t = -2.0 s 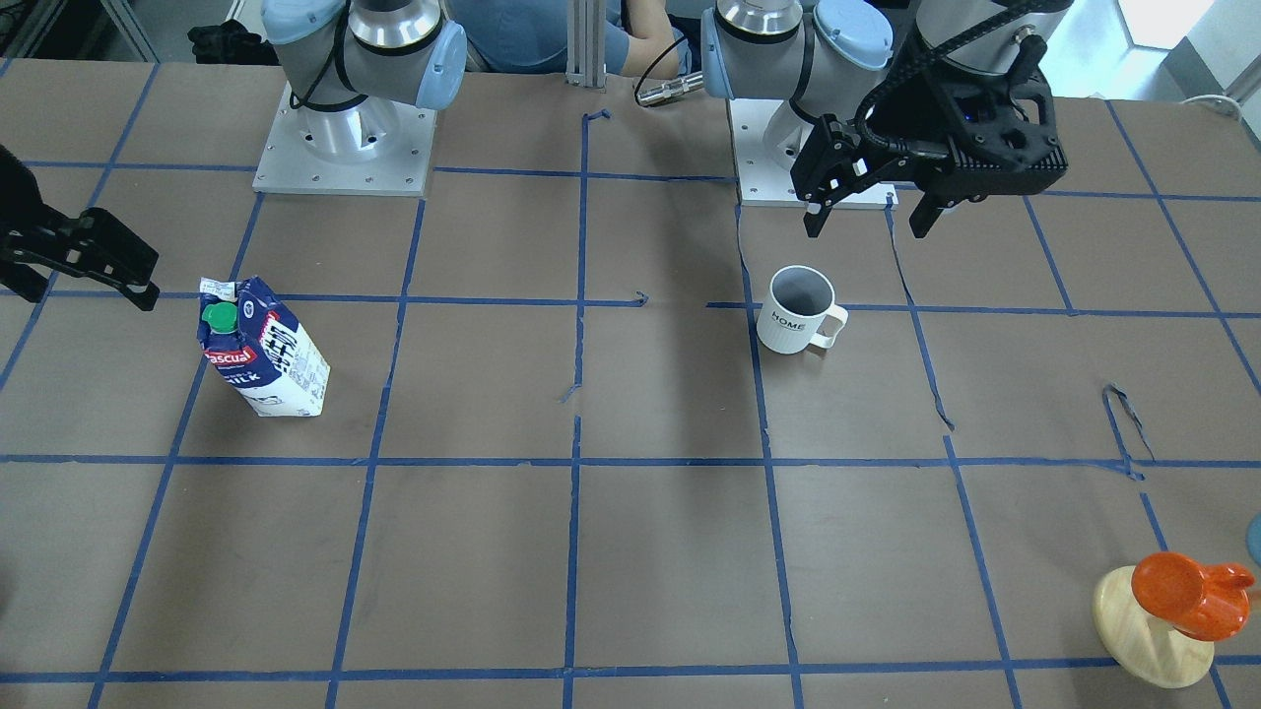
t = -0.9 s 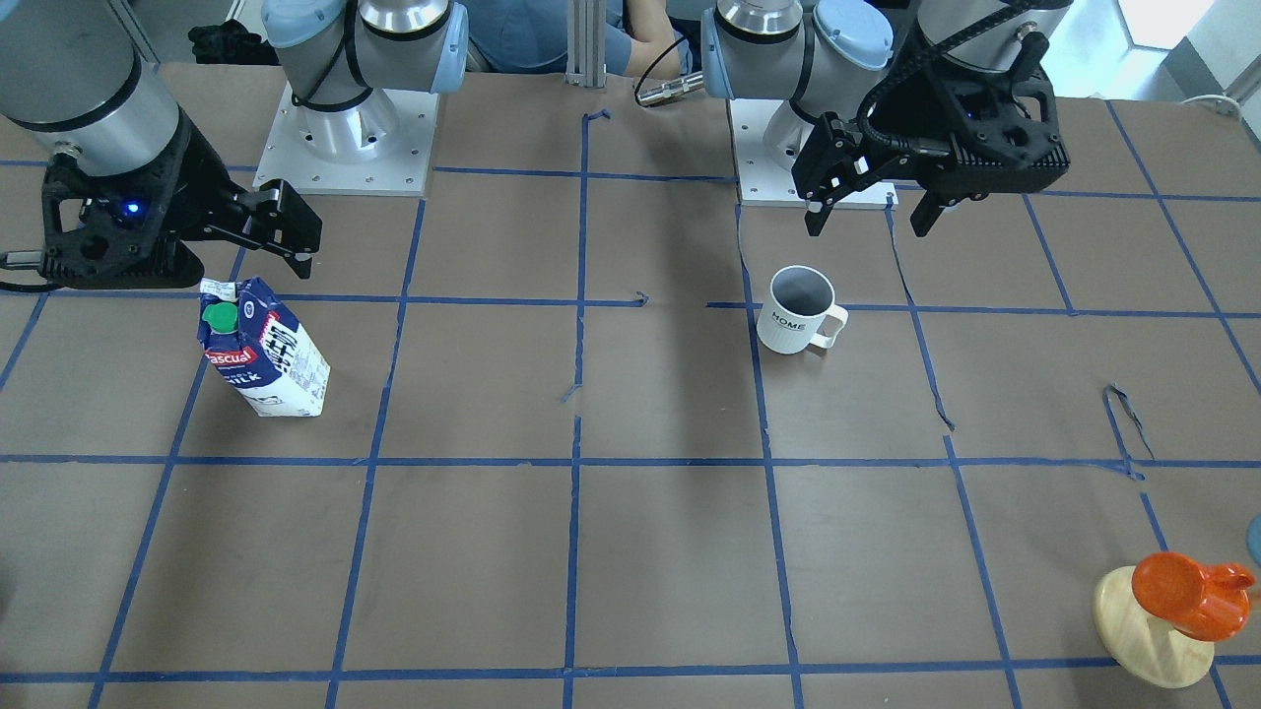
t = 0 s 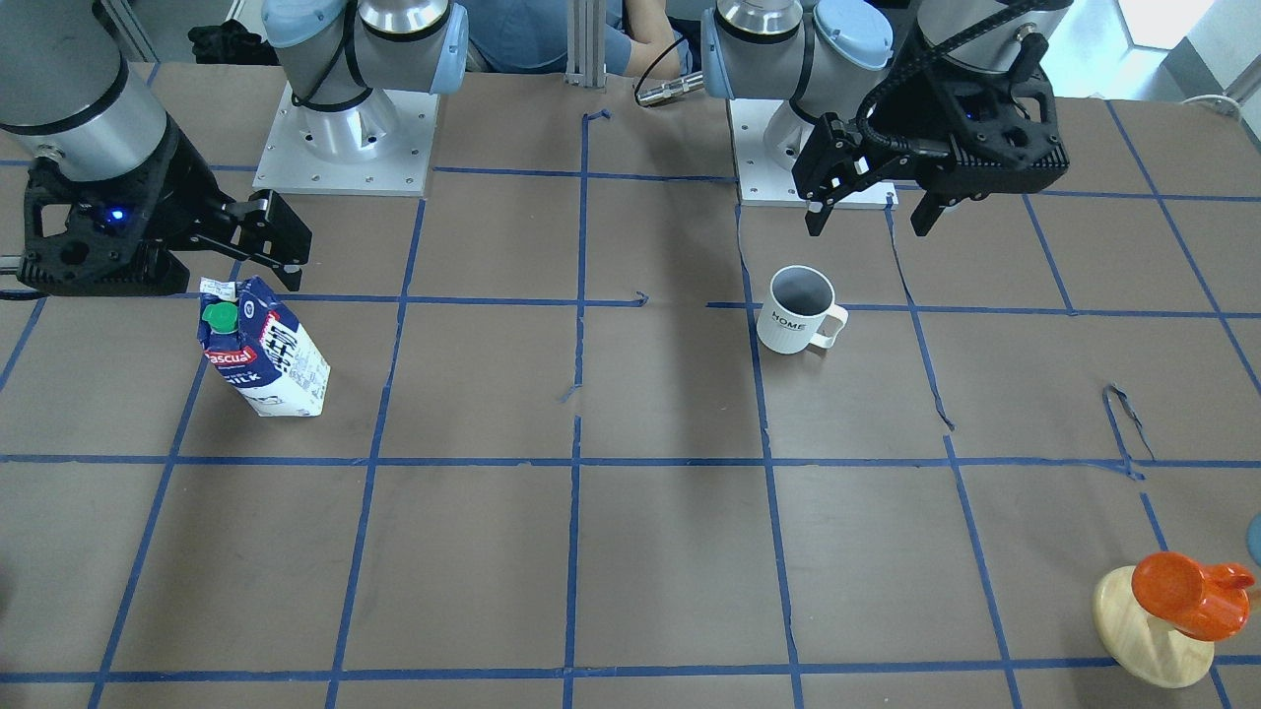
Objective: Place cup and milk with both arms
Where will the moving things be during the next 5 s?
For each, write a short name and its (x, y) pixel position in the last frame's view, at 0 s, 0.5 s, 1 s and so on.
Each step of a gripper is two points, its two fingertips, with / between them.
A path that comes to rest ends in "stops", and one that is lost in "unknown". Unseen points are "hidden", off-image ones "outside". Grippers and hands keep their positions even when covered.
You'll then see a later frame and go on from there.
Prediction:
blue and white milk carton: (264, 351) (264, 351) (264, 351) (264, 351) (264, 351) (264, 351) (264, 351) (264, 351) (260, 352) (246, 356) (232, 361)
robot's left gripper: (913, 228)/(816, 229) (913, 227)/(816, 228) (918, 222)/(822, 226) (931, 220)/(836, 228) (932, 221)/(837, 229) (940, 222)/(846, 232) (931, 226)/(844, 238) (859, 229)/(785, 238) (811, 250)/(746, 255) (790, 266)/(736, 264) (791, 273)/(748, 267)
robot's right gripper: (291, 282)/(189, 283) (288, 280)/(185, 281) (289, 280)/(186, 281) (266, 286)/(165, 285) (262, 296)/(167, 300) (251, 306)/(161, 309) (272, 304)/(187, 309) (275, 314)/(194, 319) (273, 321)/(198, 325) (262, 322)/(218, 324) (232, 327)/(198, 328)

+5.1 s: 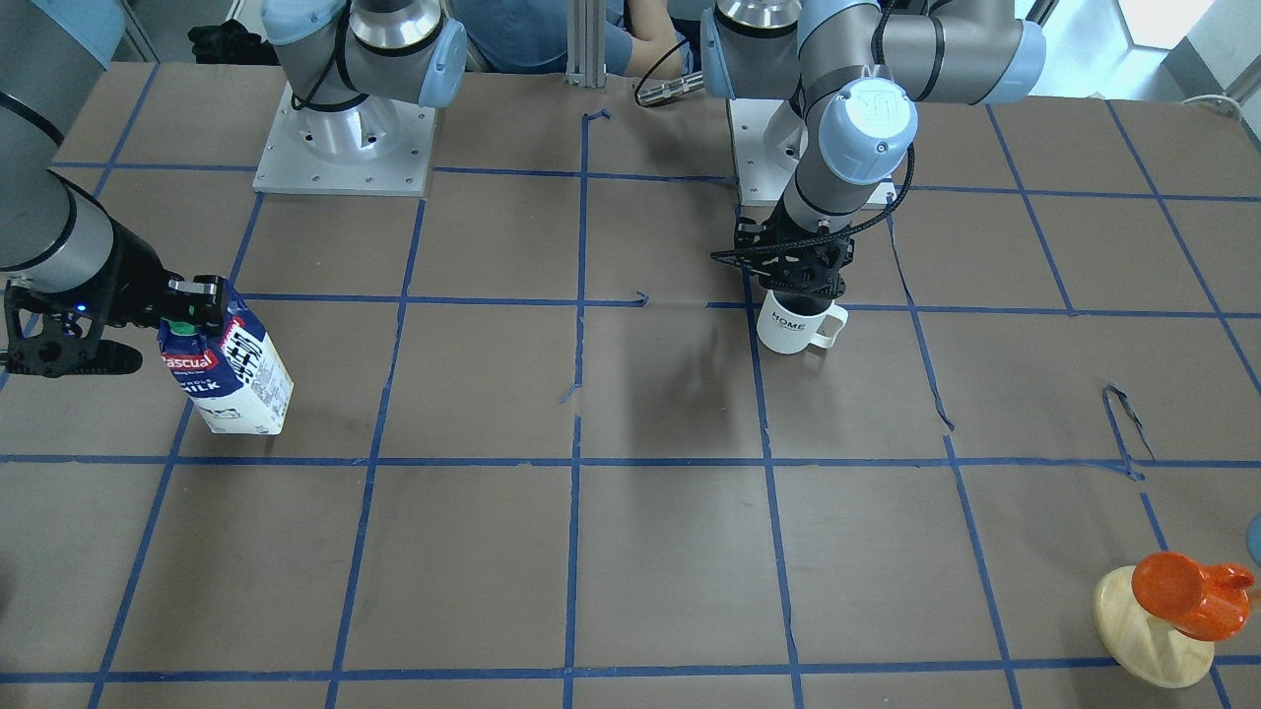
blue and white milk carton: (228, 362) (226, 365) (223, 367) (216, 370) (213, 372) (219, 370) (225, 368) (227, 369) (230, 370) (293, 384) (381, 403)
white mug: (800, 311) (801, 309) (802, 311) (796, 323) (755, 333) (662, 395) (569, 457) (569, 451) stops
robot's left gripper: (793, 275)/(752, 267) (780, 278)/(771, 276) (779, 280)/(777, 280) (776, 293)/(774, 293) (706, 324)/(704, 324) (610, 414)/(608, 415) (546, 446)/(545, 447) (548, 433)/(546, 434) (570, 419)/(530, 445) (674, 378)/(591, 404) (817, 292)/(728, 299)
robot's right gripper: (221, 328)/(187, 328) (211, 328)/(176, 328) (214, 329)/(179, 328) (206, 331)/(170, 331) (205, 333)/(169, 332) (210, 332)/(174, 331) (214, 332)/(179, 331) (214, 333)/(179, 331) (215, 332)/(180, 331) (270, 339)/(235, 338) (387, 359)/(351, 360)

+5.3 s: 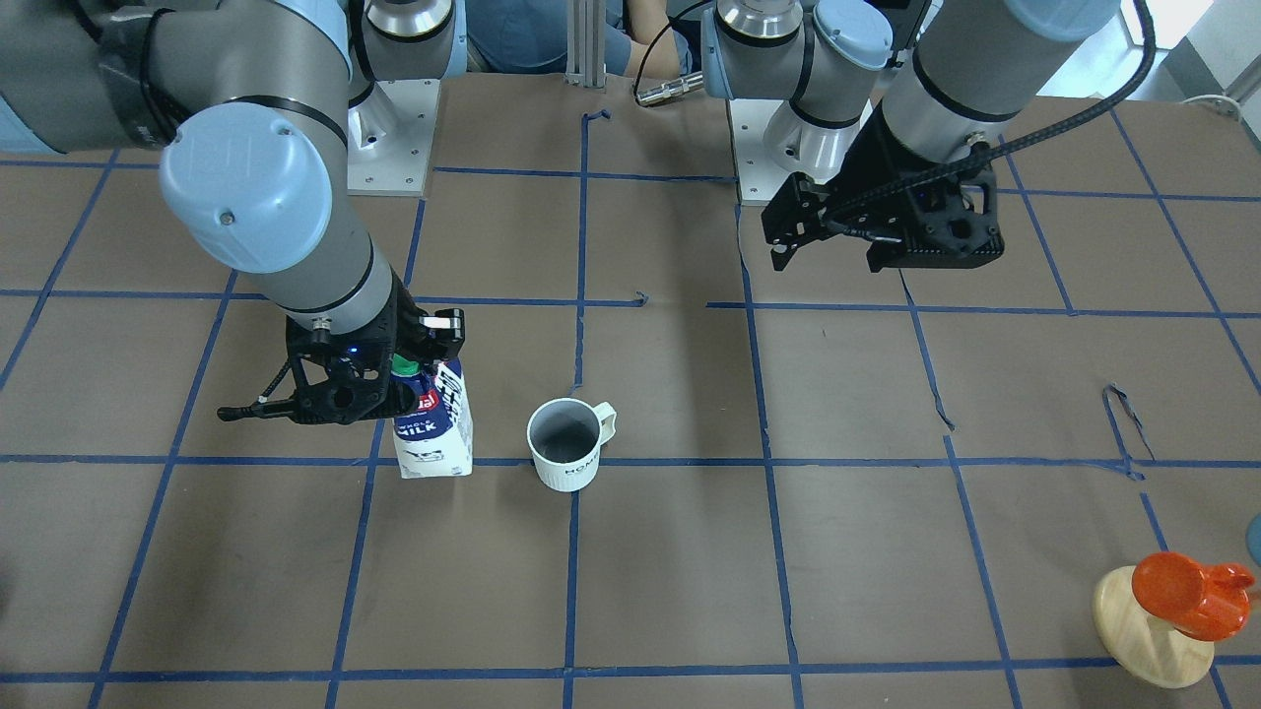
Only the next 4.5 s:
blue and white milk carton: (432, 414) (459, 428) (479, 442) (480, 448) (484, 441) stops
robot's left gripper: (864, 265)/(777, 265) (924, 270)/(836, 271) (949, 279)/(858, 284) (921, 301)/(826, 302) (899, 301)/(804, 299) stops
robot's right gripper: (429, 364)/(393, 368) (465, 380)/(431, 386) (476, 399)/(443, 404) (482, 410)/(449, 413) (494, 411)/(461, 414) (495, 402)/(463, 403) (512, 400)/(436, 402) (427, 381)/(335, 382) (304, 315)/(200, 316) (292, 288)/(187, 287)

